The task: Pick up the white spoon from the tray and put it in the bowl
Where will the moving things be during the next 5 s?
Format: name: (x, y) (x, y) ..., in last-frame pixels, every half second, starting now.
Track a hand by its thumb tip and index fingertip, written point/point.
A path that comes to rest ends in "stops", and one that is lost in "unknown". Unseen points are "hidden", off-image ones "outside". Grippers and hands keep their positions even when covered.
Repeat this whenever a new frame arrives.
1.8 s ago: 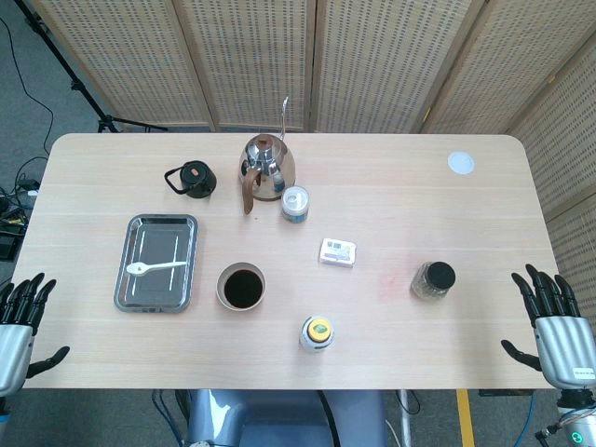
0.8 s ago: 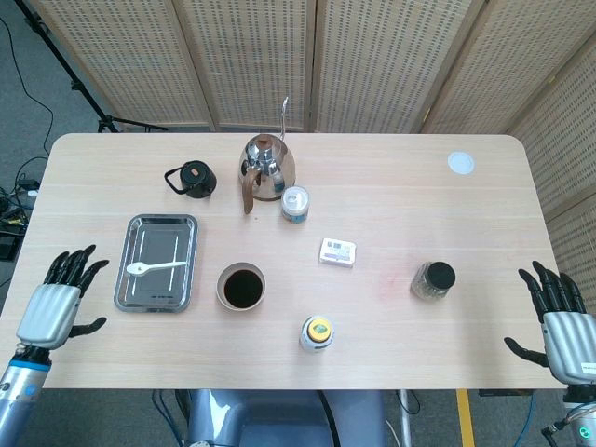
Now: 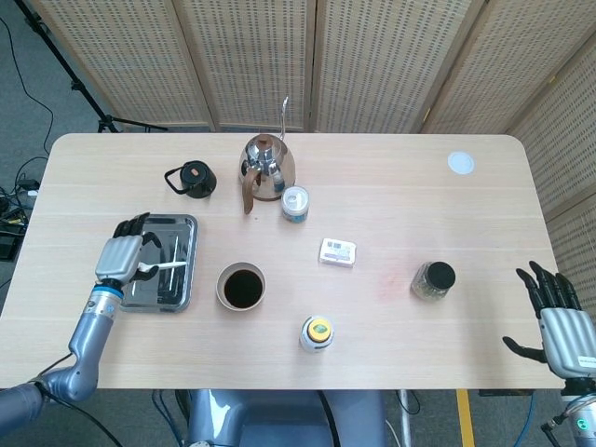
white plastic spoon: (155, 267) (155, 267) (155, 267) (155, 267) (155, 267) (154, 262) (154, 257) (161, 252) (191, 256) (233, 266) (253, 274)
left robot hand: (157, 267)/(160, 247) (170, 266)/(172, 251) (177, 265)/(178, 254) (178, 265)/(179, 256) (180, 266)/(181, 258) (179, 266)/(180, 259) (179, 263)/(180, 257) (184, 258)/(185, 252) (205, 263)/(206, 256) (242, 274)/(243, 267) (260, 278)/(262, 272)

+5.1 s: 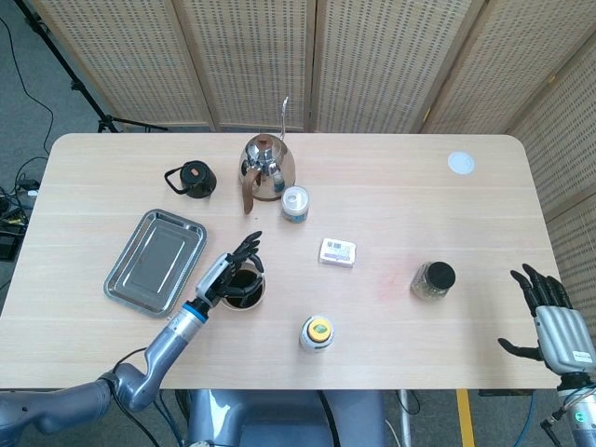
white plastic spoon: (254, 276) (250, 275) (254, 277) (259, 285) (247, 284) (242, 281) (252, 280) (251, 289) (245, 281) (252, 282) (248, 285)
left robot hand: (261, 278)/(263, 272) (257, 276)/(258, 269) (262, 277)/(263, 271) (268, 287)/(269, 280) (254, 285)/(255, 278) (248, 281)/(249, 274) (259, 280)/(261, 274) (258, 291)/(260, 283) (252, 282)/(253, 274) (259, 283)/(260, 276) (253, 286)/(254, 278)

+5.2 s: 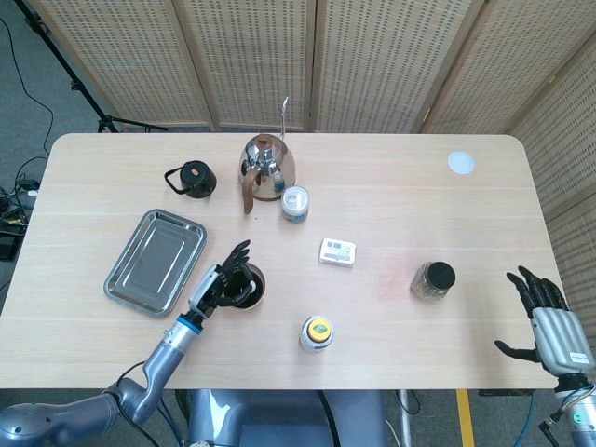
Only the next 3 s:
white plastic spoon: (246, 286) (246, 277) (255, 287) (248, 286) (246, 280) (253, 286) (260, 289)
left robot hand: (250, 287)/(251, 279) (251, 277)/(253, 271) (263, 288)/(264, 280) (253, 287)/(254, 279) (251, 280)/(253, 273) (256, 286)/(258, 268) (242, 288)/(247, 246)

